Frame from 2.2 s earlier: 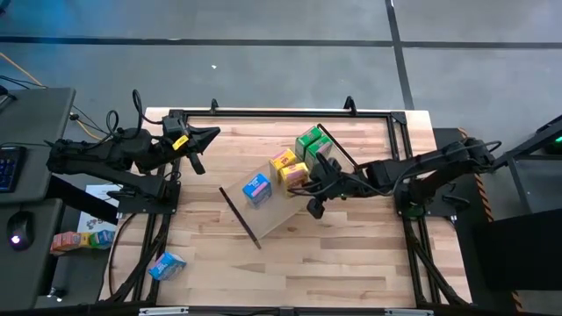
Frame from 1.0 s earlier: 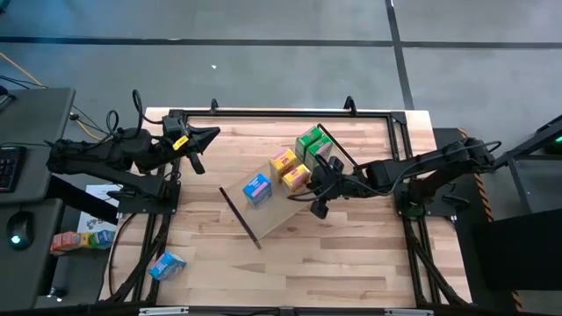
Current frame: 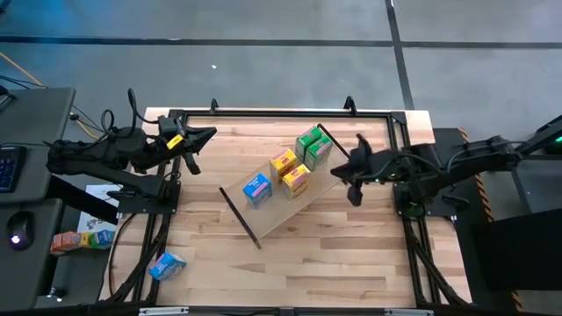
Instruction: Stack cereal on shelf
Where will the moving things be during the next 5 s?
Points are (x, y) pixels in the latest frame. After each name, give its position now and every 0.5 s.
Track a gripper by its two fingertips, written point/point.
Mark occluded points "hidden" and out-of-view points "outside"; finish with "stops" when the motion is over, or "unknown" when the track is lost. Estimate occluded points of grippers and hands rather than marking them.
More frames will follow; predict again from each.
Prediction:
blue cereal box: (167, 267) (167, 267) (167, 267) (167, 267) (167, 267) (167, 267) hidden hidden hidden (207, 255) (264, 215)
robot's left gripper: (216, 129)/(216, 129) (216, 129)/(216, 129) (222, 137)/(222, 147) (220, 151)/(219, 165) (174, 216)/(182, 227) (164, 248)/(176, 259) (159, 256)/(171, 267) (161, 258)/(173, 268) (165, 259)/(171, 265) (199, 243)/(203, 246) (252, 204)/(256, 210)
robot's right gripper: (330, 173)/(330, 173) (330, 160)/(330, 160) (331, 157)/(331, 157) (332, 153)/(332, 153) (332, 155)/(332, 155) (333, 164)/(333, 164) stops

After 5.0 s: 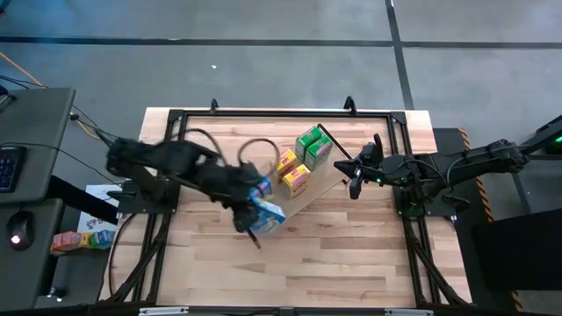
blue cereal box: (264, 215) (267, 212) (270, 209) (273, 207) (277, 206) (278, 205) (278, 205) (278, 205) (278, 205) (276, 203) (272, 199)
robot's left gripper: (252, 204)/(256, 210) (261, 205)/(264, 212) (262, 199)/(265, 209) (262, 193)/(267, 207) (272, 187)/(276, 201) (259, 154)/(265, 167) (223, 157)/(224, 157) stops
robot's right gripper: (334, 164)/(334, 164) (334, 164)/(334, 164) (334, 164)/(334, 164) (334, 164)/(334, 164) (334, 164)/(334, 164) (332, 166)/(332, 166) (331, 173)/(331, 173) (316, 225)/(316, 225) (286, 223)/(286, 223) (285, 212)/(285, 212) (278, 206)/(278, 206)

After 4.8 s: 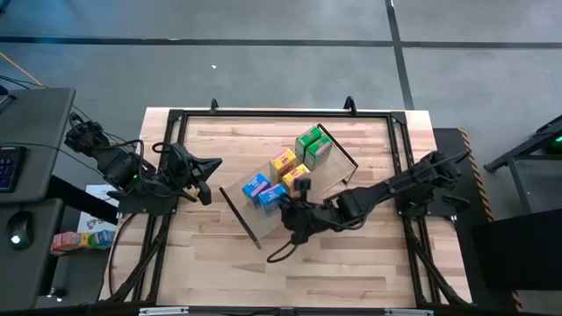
robot's left gripper: (222, 159)/(222, 159) (221, 158)/(221, 158) (221, 157)/(221, 157) (222, 160)/(222, 160) (215, 157)/(215, 157) (198, 156)/(198, 156) (192, 165)/(192, 165) (207, 180)/(207, 180) (215, 183)/(215, 183) (217, 182)/(217, 182) (221, 186)/(221, 186)
robot's right gripper: (280, 205)/(280, 205) (275, 205)/(275, 205) (272, 205)/(272, 205) (271, 204)/(271, 204) (286, 217)/(286, 217) (291, 198)/(291, 198) (277, 177)/(277, 177) (276, 168)/(276, 168) (292, 159)/(292, 159) (313, 180)/(313, 180) (349, 191)/(349, 191)

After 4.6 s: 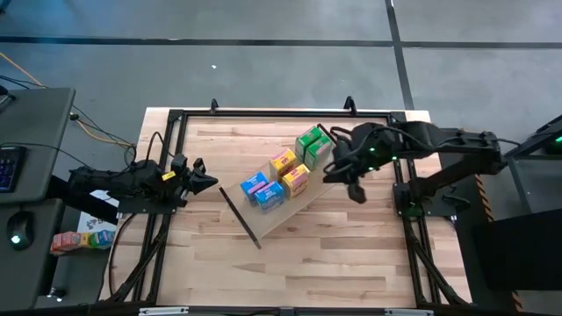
robot's right gripper: (321, 181)/(321, 181) (352, 192)/(352, 192) (349, 191)/(349, 191) (356, 190)/(356, 190) (350, 194)/(350, 194) stops

